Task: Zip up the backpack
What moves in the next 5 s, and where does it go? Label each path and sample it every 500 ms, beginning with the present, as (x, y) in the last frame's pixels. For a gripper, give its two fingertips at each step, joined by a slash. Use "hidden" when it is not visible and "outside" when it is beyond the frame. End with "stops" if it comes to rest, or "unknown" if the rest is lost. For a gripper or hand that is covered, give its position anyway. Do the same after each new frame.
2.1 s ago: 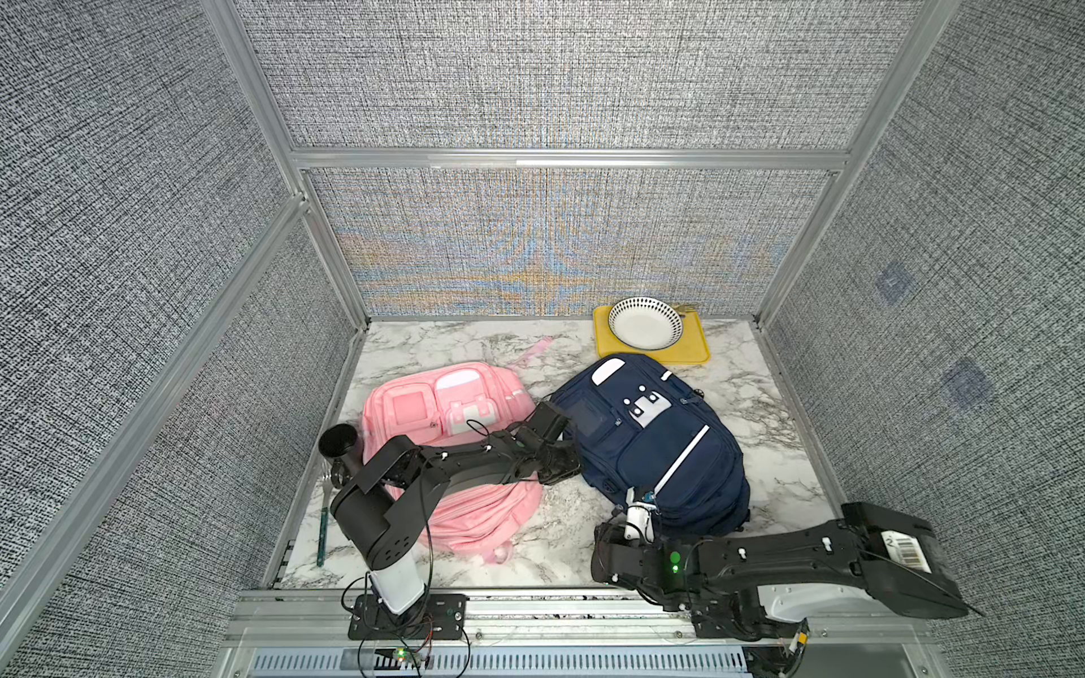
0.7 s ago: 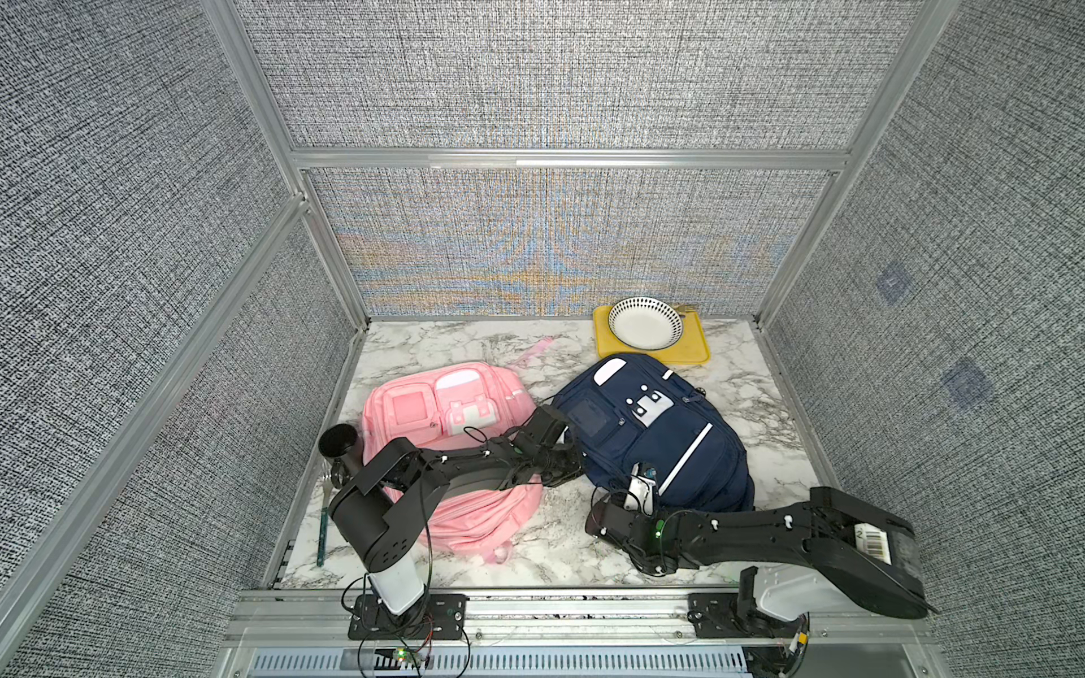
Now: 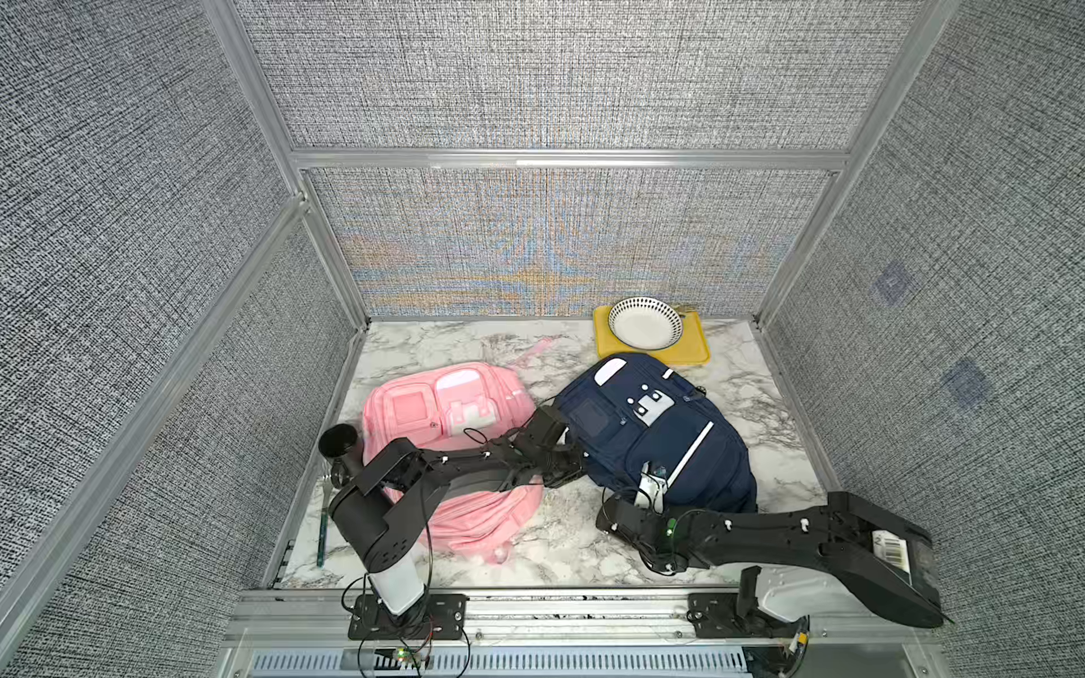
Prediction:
robot's right gripper: (627, 501)/(633, 503) (626, 506)/(632, 507) (629, 519)/(634, 519) (632, 532)/(637, 532) (629, 539)/(630, 539) (615, 543)/(621, 543) (576, 522)/(597, 519) (592, 524)/(612, 513) (606, 522)/(625, 511) (611, 510)/(619, 505) (619, 508)/(621, 507)

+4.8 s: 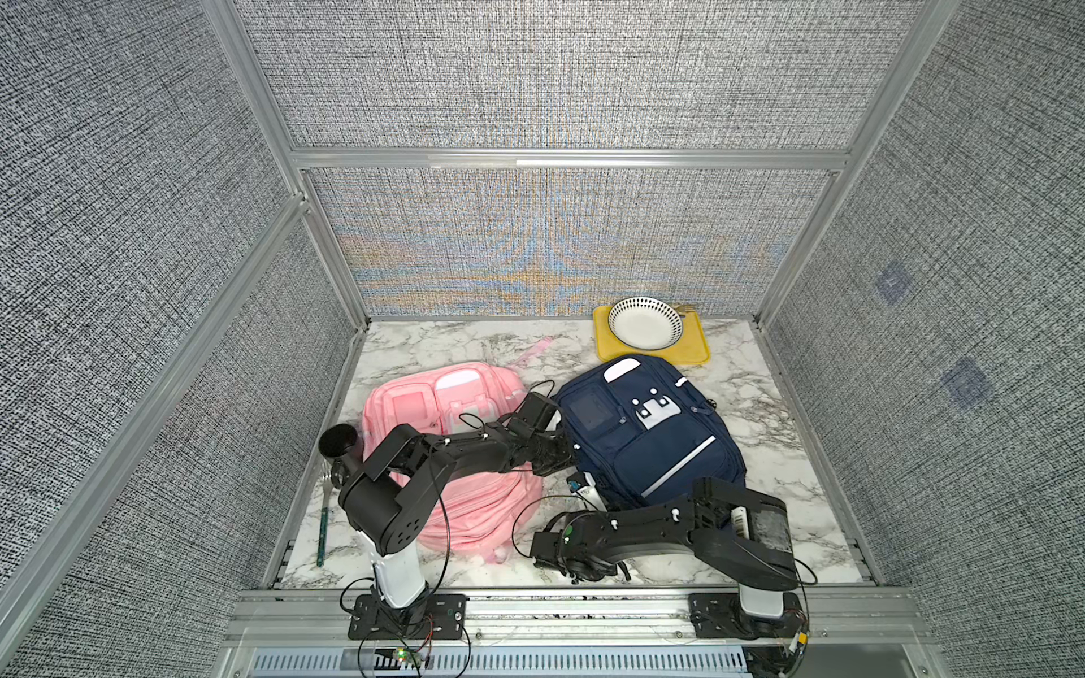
navy blue backpack: (651, 441) (651, 441) (649, 441) (648, 444) (646, 444) (641, 449) (637, 451) stops
robot's left gripper: (581, 461)/(581, 461) (581, 462)/(581, 462) (577, 459)/(577, 459) (573, 456)/(573, 456) (569, 452)/(569, 452) (563, 443)/(563, 443) (559, 438)/(559, 438) (552, 450)/(559, 447) (553, 485)/(565, 482) (575, 501)/(591, 496) (577, 501)/(594, 495)
robot's right gripper: (616, 508)/(621, 506) (623, 509)/(625, 508) (629, 522)/(631, 521) (643, 531)/(646, 531) (650, 533)/(653, 533) (644, 532)/(646, 532) (638, 533)/(640, 533) (625, 529)/(626, 529) stops

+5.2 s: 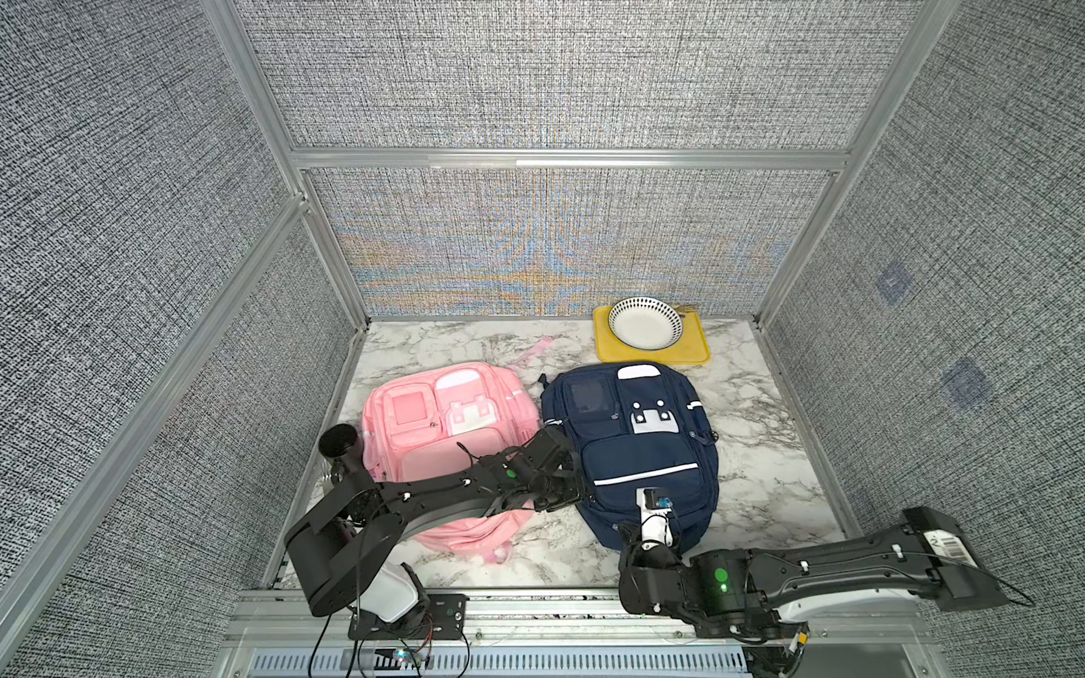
navy blue backpack: (631, 453) (629, 453) (629, 453) (626, 448) (622, 442) (618, 437) stops
robot's left gripper: (577, 498)/(593, 492) (582, 511)/(597, 506) (589, 504)/(590, 503) (574, 488)/(574, 488) (569, 470)/(569, 470) (553, 460)/(553, 460) (543, 469)/(557, 464) (554, 498)/(572, 492) (572, 504)/(592, 497) (577, 498)/(582, 497) (565, 489)/(565, 489)

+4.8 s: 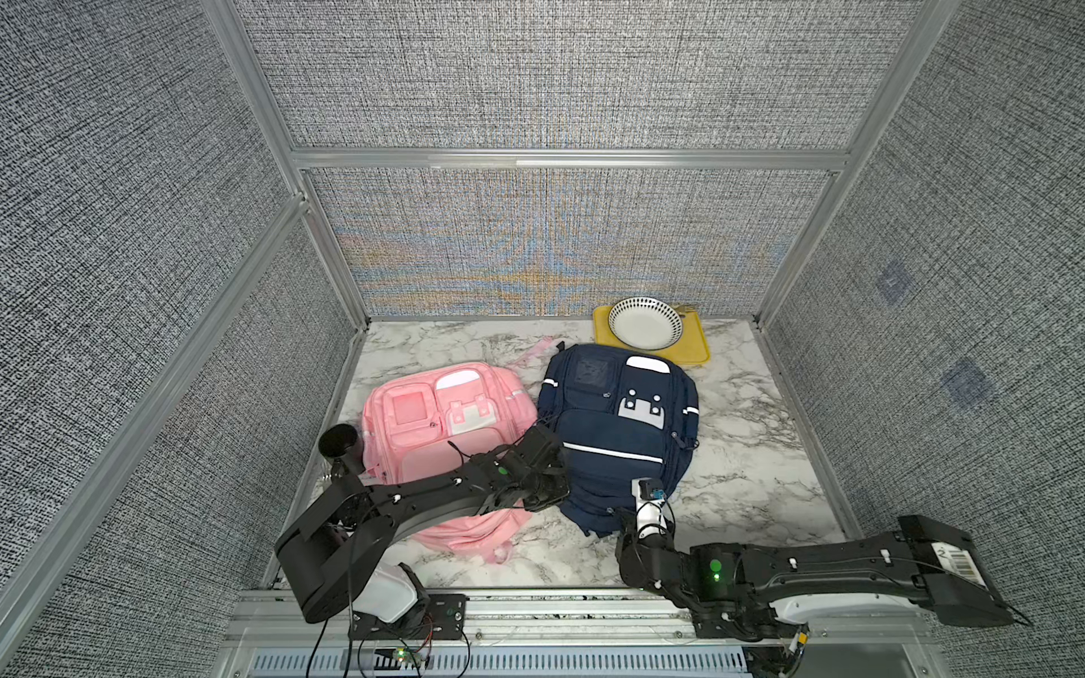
robot's left gripper: (571, 491)/(571, 491) (549, 482)/(549, 482) (547, 484)/(547, 484) (557, 496)/(573, 490) (575, 510)/(597, 503) (591, 511)/(614, 503) (598, 510)/(619, 502) (608, 501)/(609, 501) (603, 500)/(604, 500) (594, 497)/(594, 497) (585, 495)/(585, 495)
robot's right gripper: (617, 513)/(619, 512) (633, 510)/(634, 509) (651, 503)/(653, 503) (651, 498)/(653, 498) (649, 496)/(651, 496) (646, 496)/(648, 496) (638, 497)/(640, 497) (639, 498)/(641, 498) (650, 496)/(652, 495) (661, 489)/(663, 489) (675, 480)/(677, 480)

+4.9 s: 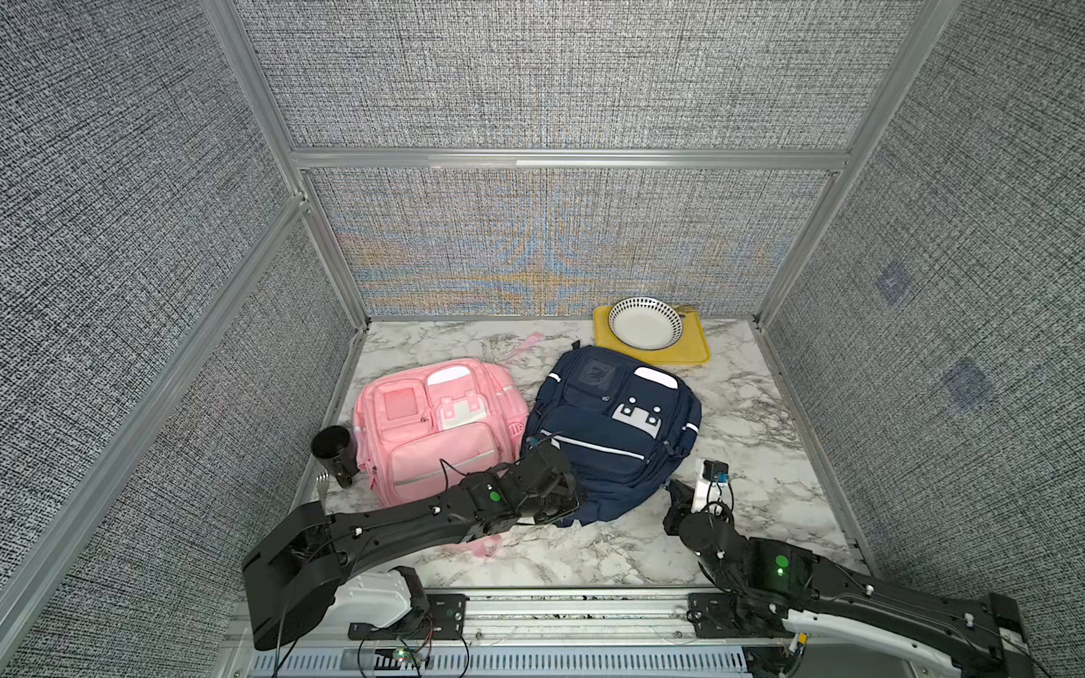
navy blue backpack: (612, 432) (610, 432) (608, 432) (613, 435) (629, 441) (645, 447) stops
robot's left gripper: (585, 495)/(585, 495) (579, 490)/(579, 490) (570, 486)/(570, 486) (569, 488)/(569, 488) (629, 501)/(629, 501) (694, 512)/(694, 512) (696, 502)/(713, 501) (657, 488)/(698, 495) (529, 429)/(574, 437) (398, 413)/(447, 406) (344, 454)/(388, 427)
robot's right gripper: (672, 483)/(674, 483) (682, 468)/(684, 468) (683, 460)/(685, 460) (684, 448)/(686, 449) (706, 438)/(707, 439) (718, 427)/(720, 428) (714, 422)/(731, 427) (705, 407)/(741, 416) (655, 410)/(693, 404) (625, 389)/(661, 376) (512, 404)/(530, 391)

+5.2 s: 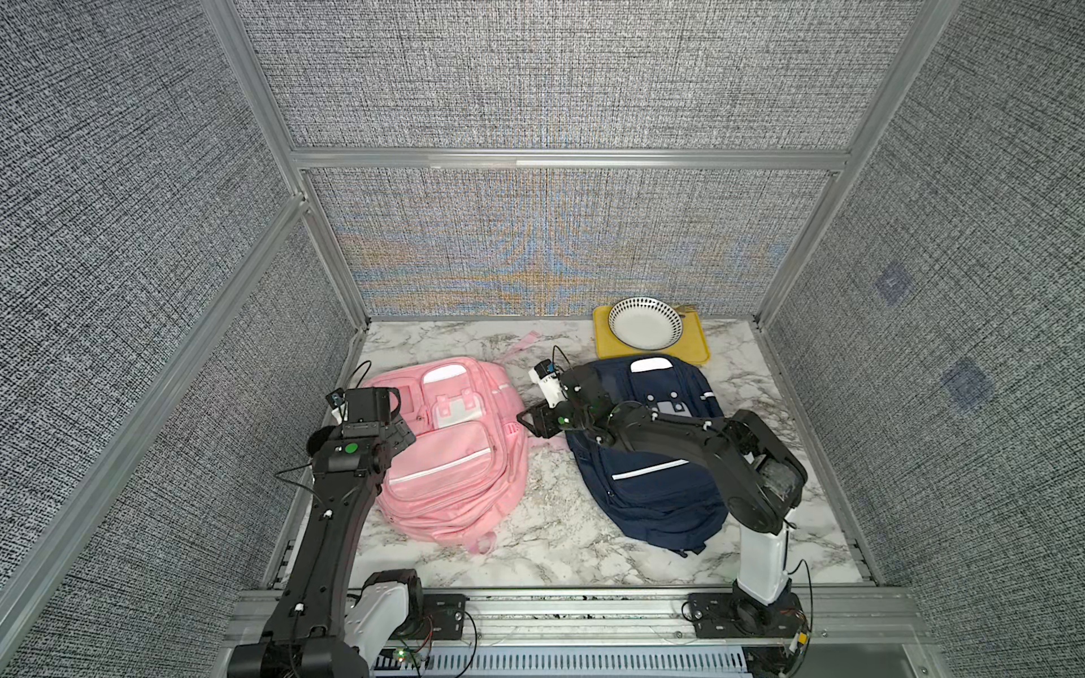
navy blue backpack: (648, 447) (648, 447) (648, 447) (652, 448) (664, 448) (676, 449) stops
pink backpack: (441, 447) (441, 447) (446, 446) (472, 441) (486, 437) (500, 432) (500, 432) (500, 432) (506, 434) stops
robot's left gripper: (352, 458)/(393, 430) (368, 463)/(408, 437) (373, 464)/(412, 438) (383, 461)/(421, 436) (390, 464)/(425, 438) (392, 441)/(422, 418) (404, 439)/(425, 420) (420, 425)/(420, 425) (430, 435)/(430, 435) (437, 443)/(437, 443) (444, 443)/(444, 443)
robot's right gripper: (517, 416)/(531, 408) (518, 437)/(534, 433) (516, 437)/(520, 436) (555, 424)/(556, 424) (577, 420)/(578, 420) (570, 413)/(581, 411) (563, 431)/(574, 428) (561, 439)/(572, 438) (562, 399)/(573, 398) (557, 395)/(572, 393) (483, 515)/(495, 508)

